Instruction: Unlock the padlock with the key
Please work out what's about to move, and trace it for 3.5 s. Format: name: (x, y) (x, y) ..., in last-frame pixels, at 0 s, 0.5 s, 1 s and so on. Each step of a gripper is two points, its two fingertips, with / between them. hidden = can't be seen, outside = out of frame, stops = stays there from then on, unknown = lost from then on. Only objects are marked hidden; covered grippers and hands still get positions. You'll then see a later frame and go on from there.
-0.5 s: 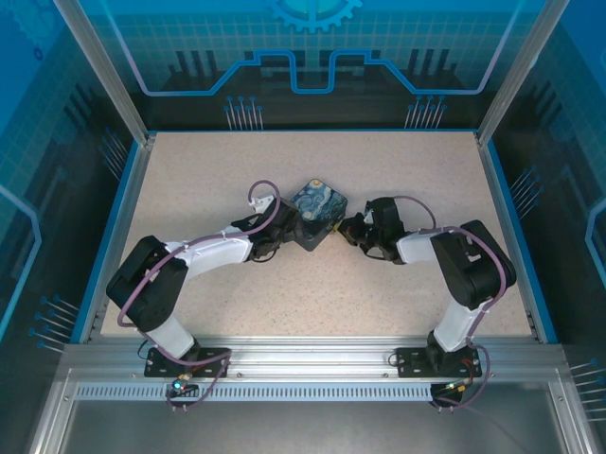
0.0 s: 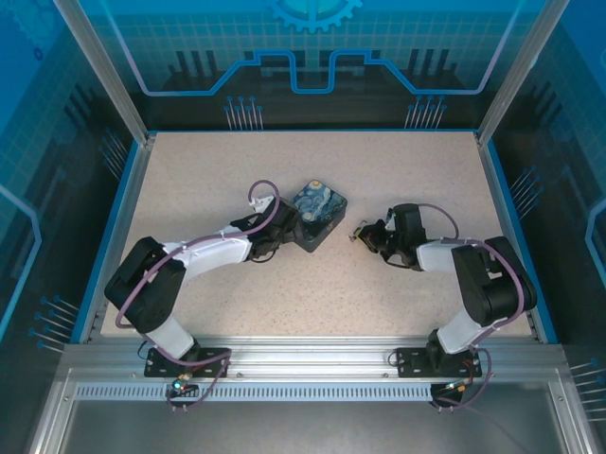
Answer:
small blue padlock with keys: (359, 234) (361, 238) (364, 243) stops
robot's left gripper: (264, 234)/(294, 225) (262, 221)/(294, 213) (216, 204)/(252, 197) (174, 219)/(211, 211) (184, 218)/(217, 212) (188, 213)/(222, 209) stops
robot's right gripper: (358, 235)/(359, 236) (366, 242)/(380, 260) (387, 218)/(411, 235) (400, 224)/(433, 236) (405, 205)/(440, 210) (404, 213)/(438, 215) (397, 212)/(429, 210) (395, 212)/(427, 209)

